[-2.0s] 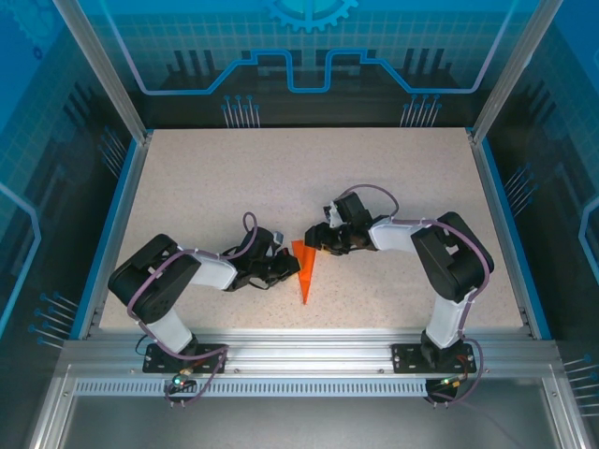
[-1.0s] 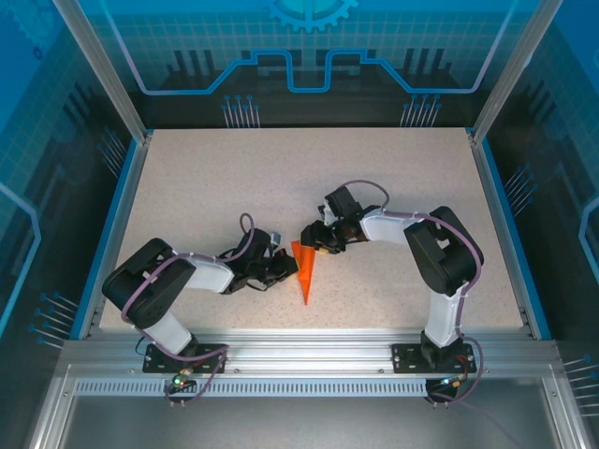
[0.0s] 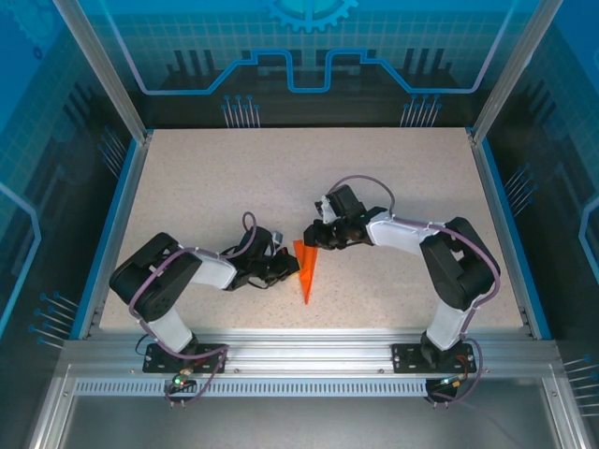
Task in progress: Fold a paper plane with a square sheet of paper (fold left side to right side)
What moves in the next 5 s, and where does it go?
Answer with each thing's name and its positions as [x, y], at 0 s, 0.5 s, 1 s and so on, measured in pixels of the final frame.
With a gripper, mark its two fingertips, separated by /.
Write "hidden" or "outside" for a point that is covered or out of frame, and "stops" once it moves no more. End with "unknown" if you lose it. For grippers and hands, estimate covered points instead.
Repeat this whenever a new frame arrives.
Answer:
robot's left gripper: [300, 269]/[300, 269] [300, 269]/[300, 269] [300, 269]/[300, 269] [297, 269]/[300, 267] [302, 269]/[305, 268] [310, 278]/[312, 277] [311, 282]/[313, 281] stops
robot's right gripper: [305, 242]/[309, 243] [305, 253]/[307, 253] [308, 256]/[310, 256] [309, 257]/[310, 257] [309, 257]/[310, 257] [309, 257]/[310, 257] [310, 257]/[310, 257] [309, 256]/[309, 256] [311, 259]/[311, 259] [307, 265]/[307, 265] [309, 260]/[309, 260]

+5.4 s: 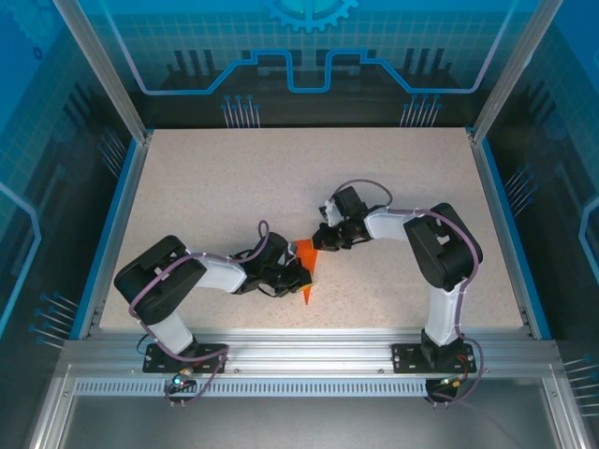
robot's left gripper: [312, 284]/[312, 284] [312, 283]/[312, 283] [312, 283]/[312, 283] [312, 283]/[312, 283] [309, 284]/[311, 282] [296, 290]/[304, 286] [299, 297]/[308, 294] [300, 299]/[307, 297] [302, 299]/[306, 298] [303, 300]/[307, 299] [306, 302]/[307, 302]
robot's right gripper: [314, 247]/[314, 247] [317, 237]/[317, 237] [325, 229]/[325, 229] [306, 257]/[306, 257] [308, 262]/[308, 262] stops

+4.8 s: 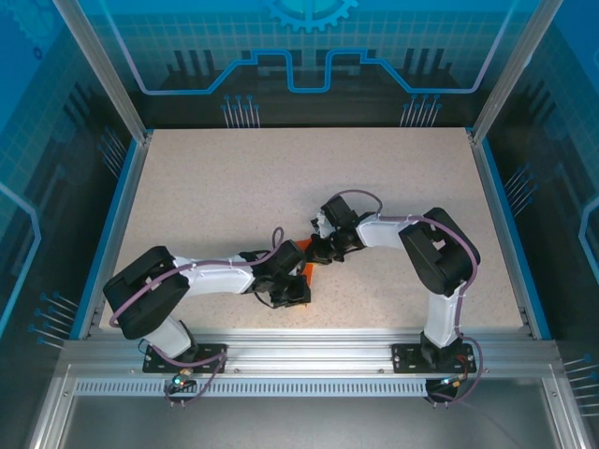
robot's left gripper: [305, 302]/[307, 302] [306, 302]/[307, 302] [305, 297]/[309, 296] [311, 295]/[315, 294] [309, 299]/[312, 299] [307, 301]/[309, 301] [303, 306]/[305, 305] [305, 289]/[307, 288] [311, 289]/[313, 289] [308, 293]/[309, 293] [305, 297]/[306, 296]

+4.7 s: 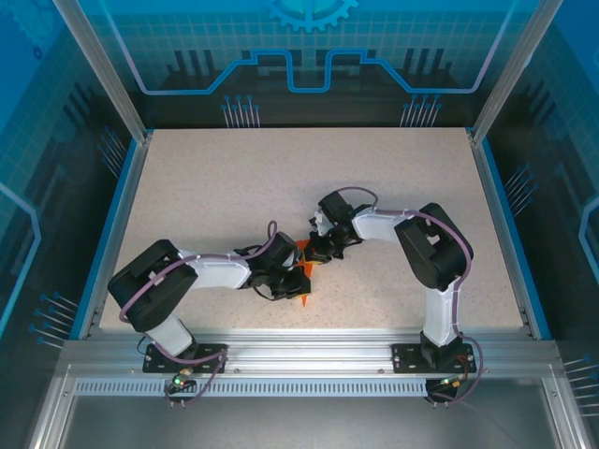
orange paper plane: [303, 265] [302, 266] [302, 266] [306, 256] [309, 254] [308, 254] [302, 259] [317, 259] [317, 259] [317, 254] [316, 250]
robot's left gripper: [307, 294]/[309, 293] [303, 299]/[305, 299] [303, 303]/[304, 302] [290, 297]/[295, 296] [256, 243]/[278, 238] [251, 243]/[275, 238] [245, 241]/[270, 235] stops
robot's right gripper: [307, 262]/[307, 262] [307, 262]/[307, 262] [307, 262]/[307, 262] [306, 251]/[310, 252] [303, 247]/[324, 243] [316, 255]/[316, 255] [314, 261]/[314, 261] [323, 264]/[330, 264] [316, 264]/[335, 262] [313, 274]/[328, 273] [318, 271]/[319, 271]

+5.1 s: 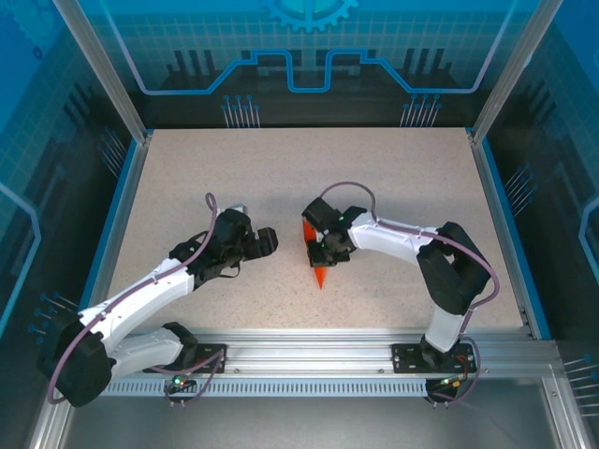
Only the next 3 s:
orange paper plane: [316, 249] [323, 228] [328, 215] stops
robot's left gripper: [243, 244]/[271, 238] [242, 244]/[270, 238] [241, 245]/[270, 238] [240, 246]/[270, 239] [237, 246]/[268, 239] [204, 213]/[238, 203] [179, 222]/[213, 216]
robot's right gripper: [318, 264]/[319, 263] [326, 225]/[327, 225] [326, 229]/[328, 229] [325, 230]/[330, 230] [327, 224]/[339, 224] [386, 216]/[423, 218] [412, 235]/[445, 239]

